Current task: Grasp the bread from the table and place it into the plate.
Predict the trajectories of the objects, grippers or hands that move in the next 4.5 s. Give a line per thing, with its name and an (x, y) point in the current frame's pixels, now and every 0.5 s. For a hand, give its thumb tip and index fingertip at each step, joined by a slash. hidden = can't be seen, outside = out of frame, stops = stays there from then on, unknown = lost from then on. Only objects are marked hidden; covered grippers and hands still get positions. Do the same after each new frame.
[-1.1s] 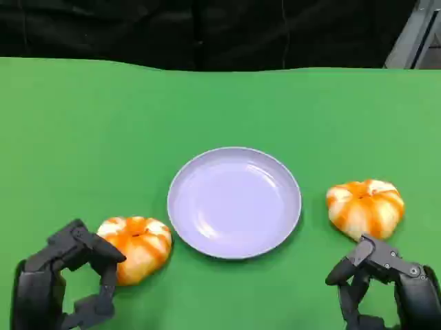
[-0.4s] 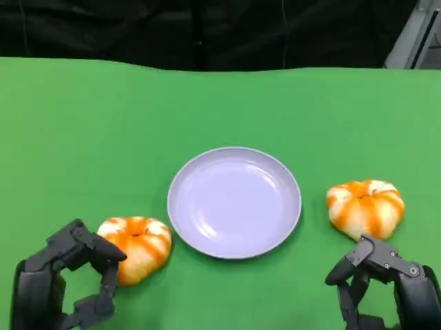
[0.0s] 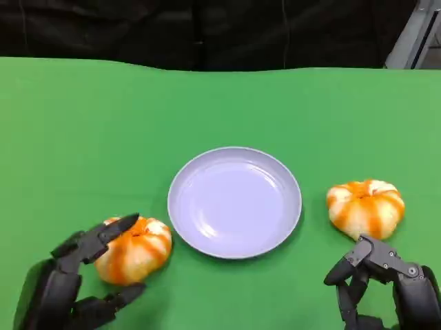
orange striped bread roll: (133, 250) (133, 250) (133, 250) (126, 239) (133, 229) (164, 205) (192, 207) (219, 209) (225, 209) (225, 209)
left robot hand: (145, 285)/(139, 214) (145, 300)/(143, 206) (147, 289)/(161, 219) (138, 260)/(157, 230) (140, 258)/(166, 228) (168, 232)/(197, 201) (188, 238)/(220, 189) (208, 244)/(243, 177) (197, 256)/(222, 186) (155, 261)/(173, 226)
right robot hand: (341, 283)/(325, 283) (336, 287)/(320, 285) (336, 285)/(320, 283) (334, 286)/(318, 284) (330, 287)/(315, 285) (327, 285)/(312, 283) (323, 292)/(307, 291) (319, 299)/(303, 298) (320, 303)/(304, 302) (323, 305)/(307, 304)

